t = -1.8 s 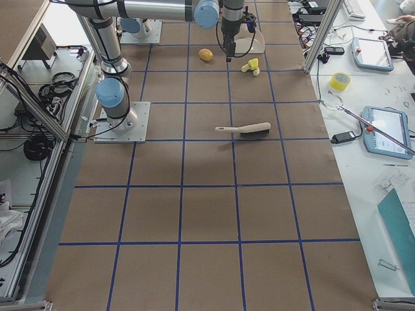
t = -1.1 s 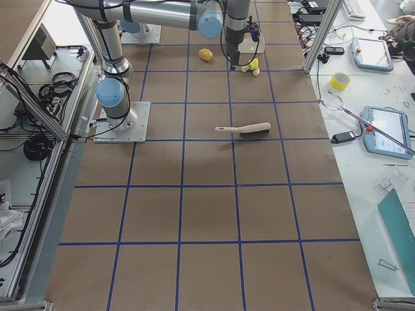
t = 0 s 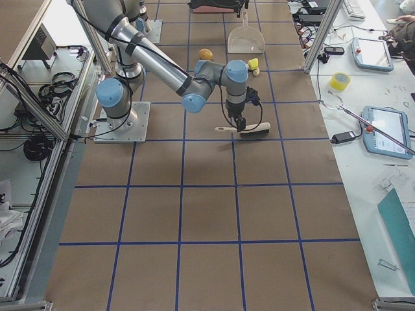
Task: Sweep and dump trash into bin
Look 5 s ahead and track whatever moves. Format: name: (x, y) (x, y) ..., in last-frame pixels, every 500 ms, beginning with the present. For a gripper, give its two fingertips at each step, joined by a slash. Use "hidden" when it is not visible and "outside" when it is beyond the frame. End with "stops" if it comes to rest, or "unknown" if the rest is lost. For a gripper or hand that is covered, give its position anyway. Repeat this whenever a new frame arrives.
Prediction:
cream hand brush with dark bristles: (249, 130) (249, 130) (249, 130) (249, 130) (248, 128) (248, 127) (247, 125) (250, 113) (250, 97) (248, 79) (249, 75)
robot's left gripper: (247, 11)/(239, 18) (250, 14)/(238, 18) (254, 18)/(241, 20) (253, 21)/(240, 23) (250, 23)/(242, 24) stops
robot's right gripper: (231, 118)/(238, 132) (224, 121)/(232, 134) (224, 122)/(231, 134) (224, 124)/(231, 135) (224, 125)/(229, 135) (226, 129)/(228, 133) (226, 128)/(229, 132) (228, 112)/(230, 117) (226, 87)/(226, 91) (227, 73)/(227, 76) (231, 67)/(231, 70)

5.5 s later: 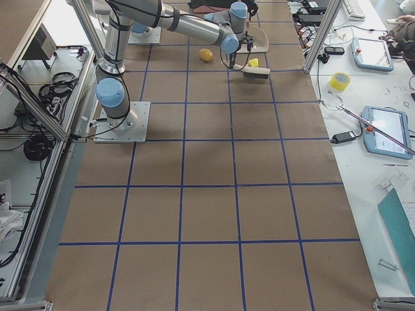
cream hand brush with dark bristles: (251, 71) (249, 64) (248, 58) (247, 52) (246, 47) (244, 44) (243, 42) (229, 46) (216, 51) (202, 57) (202, 53)
beige dustpan: (250, 39) (249, 39) (249, 39) (249, 39) (248, 38) (248, 38) (247, 38) (235, 38) (222, 39) (208, 39) (208, 39)
yellow and green sponge piece: (254, 63) (252, 57) (250, 50) (249, 45) (248, 40) (248, 37) (248, 35) (236, 36) (223, 36) (210, 37) (210, 35)
robot's left gripper: (249, 22)/(245, 23) (249, 23)/(244, 23) (248, 23)/(244, 24) (248, 23)/(244, 23) (248, 23)/(244, 23) (248, 23)/(244, 23) (247, 21)/(243, 21) (232, 17)/(227, 17) (215, 19)/(210, 19) (212, 21)/(207, 21) (212, 21)/(208, 21)
robot's right gripper: (231, 65)/(231, 68) (230, 60)/(230, 63) (229, 48)/(229, 52) (228, 44)/(227, 48) (226, 36)/(225, 40) (225, 31)/(224, 35) (222, 33)/(221, 36) (200, 44)/(198, 47) (186, 50)/(185, 53) stops

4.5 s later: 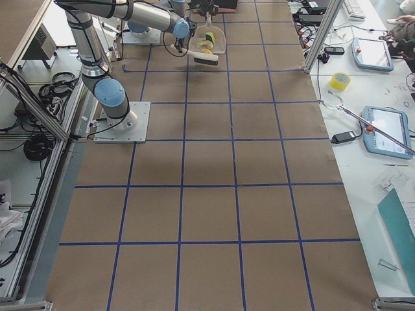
cream hand brush with dark bristles: (201, 57) (202, 53) (204, 49) (206, 47) (210, 48) (214, 49) (228, 66) (245, 88) (260, 116) (262, 126) (260, 129)
beige dustpan: (207, 39) (208, 39) (208, 38) (210, 37) (212, 36) (215, 34) (220, 20) (226, 3) hidden hidden hidden
orange-brown potato-like lump: (206, 54) (207, 49) (209, 44) (211, 41) (214, 40) (217, 39) hidden hidden hidden hidden hidden
yellow and green sponge piece: (209, 37) (210, 35) (210, 33) (211, 31) (213, 30) (215, 28) hidden hidden hidden hidden hidden
pale curved food scrap: (205, 45) (206, 42) (206, 39) (208, 38) (210, 37) (213, 36) hidden hidden hidden hidden hidden
robot's left gripper: (212, 21)/(207, 21) (212, 21)/(208, 21) (213, 21)/(208, 21) (213, 20)/(208, 20) (213, 20)/(209, 20) (215, 20)/(210, 20) (222, 8)/(217, 9) outside outside outside outside
robot's right gripper: (182, 49)/(180, 52) (185, 49)/(184, 52) (187, 43)/(186, 46) (186, 36)/(185, 39) (190, 40)/(188, 43) (194, 42)/(193, 45) (206, 54)/(206, 57) (225, 84)/(225, 88) (239, 115)/(240, 120) (242, 125)/(242, 129) (236, 126)/(236, 130)

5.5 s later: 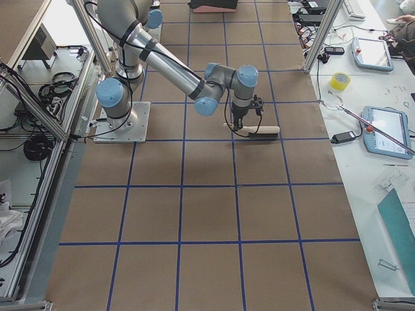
robot's left gripper: outside outside outside outside outside (252, 16)/(248, 16) (252, 23)/(248, 23) (251, 25)/(247, 25) (254, 23)/(243, 24) (257, 14)/(245, 16) (245, 1)/(234, 6)
robot's right gripper: (235, 126)/(236, 131) (235, 124)/(236, 133) (237, 122)/(238, 132) (245, 113)/(246, 126) (248, 92)/(251, 106) (239, 63)/(242, 76) (236, 54)/(238, 68) (236, 50)/(238, 64) (234, 47)/(236, 60) stops

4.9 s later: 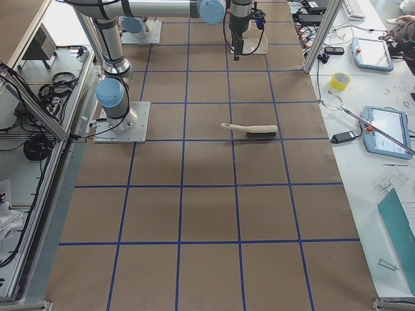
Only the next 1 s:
robot's left gripper: (247, 2)/(236, 7) outside outside

